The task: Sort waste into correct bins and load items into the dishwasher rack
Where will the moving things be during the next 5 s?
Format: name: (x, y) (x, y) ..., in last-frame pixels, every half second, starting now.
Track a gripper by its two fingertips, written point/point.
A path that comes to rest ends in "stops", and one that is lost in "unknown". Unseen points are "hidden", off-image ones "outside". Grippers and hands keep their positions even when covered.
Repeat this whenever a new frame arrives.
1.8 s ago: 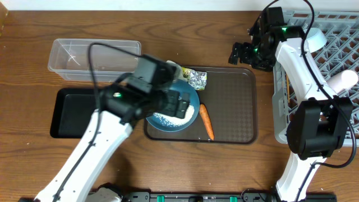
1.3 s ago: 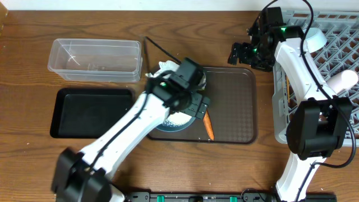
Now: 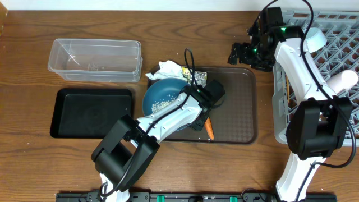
blue plate: (171, 105) (168, 106) (165, 105) (158, 98) (141, 94) (128, 93) (115, 93) (104, 93) (94, 93) (87, 91) (85, 92)
white rice: (173, 111) (170, 112) (167, 110) (167, 108) hidden hidden (113, 108) (110, 114) (107, 120) (102, 118) (102, 118)
robot's left gripper: (188, 114)/(198, 119) (192, 118)/(196, 119) (195, 116)/(195, 116) (195, 106)/(196, 106) (164, 87)/(165, 87) (146, 80)/(146, 79) (126, 76)/(126, 76) (111, 75)/(111, 75) (88, 77)/(88, 77) (76, 75)/(76, 75) (74, 77)/(74, 77)

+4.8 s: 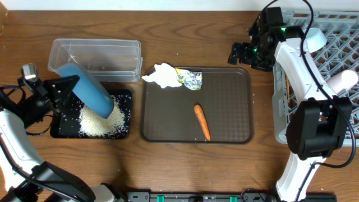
blue plate: (86, 91) (84, 94) (103, 98) (125, 103) (151, 111) (163, 112) (166, 113) stops
robot's left gripper: (76, 77)/(76, 76) (76, 80)/(76, 80) (104, 90)/(104, 90) (150, 94)/(151, 94) (190, 103)/(191, 103) (194, 106)/(195, 106) (194, 110)/(197, 110) (180, 104)/(188, 105) (129, 99)/(149, 95) (95, 106)/(121, 91) (103, 108)/(130, 94)
robot's right gripper: (229, 61)/(252, 66) (229, 61)/(252, 66) (229, 61)/(252, 66) (229, 61)/(252, 66) (229, 61)/(252, 66) (229, 61)/(252, 66) (226, 62)/(250, 66) (226, 62)/(250, 66) (222, 65)/(245, 71) (210, 97)/(235, 95) (203, 108)/(227, 103)

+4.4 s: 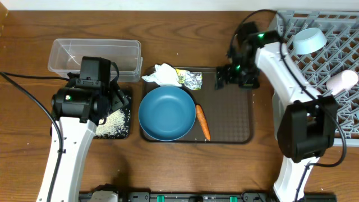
robot's left gripper: (95, 105)/(120, 91) (99, 108)/(125, 93) (135, 101)/(162, 97) (123, 102)/(151, 95) (68, 121)/(89, 99) (59, 129)/(76, 103) (58, 130)/(74, 103) stops
robot's right gripper: (214, 90)/(239, 90) (201, 110)/(226, 104) (218, 98)/(243, 98) (204, 97)/(226, 97) (174, 109)/(194, 100) (157, 127)/(175, 110) (151, 137)/(167, 116) (142, 146)/(156, 125) (147, 145)/(157, 131) (150, 140)/(154, 135) (151, 132)/(151, 132)

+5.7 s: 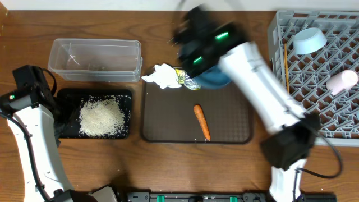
blue plate: (206, 62) (299, 31) (348, 20) (348, 22) (337, 24) (345, 24) (349, 28) (349, 28) (349, 30) (350, 33) (353, 37)
robot's right gripper: (188, 67)/(188, 67) (294, 18)/(294, 18) outside (355, 15)/(355, 15) (344, 28)/(345, 27) outside outside (333, 28)/(356, 28) (337, 40)/(353, 40) (336, 44)/(340, 44) (335, 32)/(335, 32)

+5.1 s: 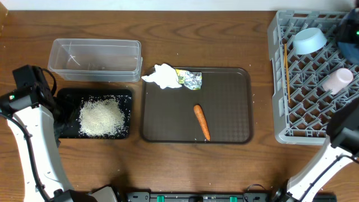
blue plate: (353, 38) (349, 28) (338, 24) (349, 32) (352, 41) (352, 50) (353, 59) (353, 67) stops
robot's right gripper: (342, 26)/(342, 26) (351, 12)/(351, 12) (341, 17)/(341, 17) outside outside outside outside (347, 34)/outside (251, 58)/(279, 65) (206, 88)/(232, 88) (205, 82)/(232, 82)

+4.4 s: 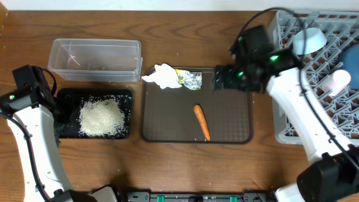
robot's left gripper: (58, 131)/(73, 104) (58, 131)/(73, 104) (58, 131)/(73, 104) (58, 131)/(73, 104) (76, 128)/(88, 101) (136, 104)/(155, 86) (172, 98)/(197, 88) (189, 112)/(213, 105) (196, 119)/(217, 112) (196, 119)/(215, 113) (191, 118)/(209, 114)
robot's right gripper: (210, 83)/(237, 85) (203, 86)/(229, 85) (237, 69)/(264, 74) (271, 64)/(297, 77) stops

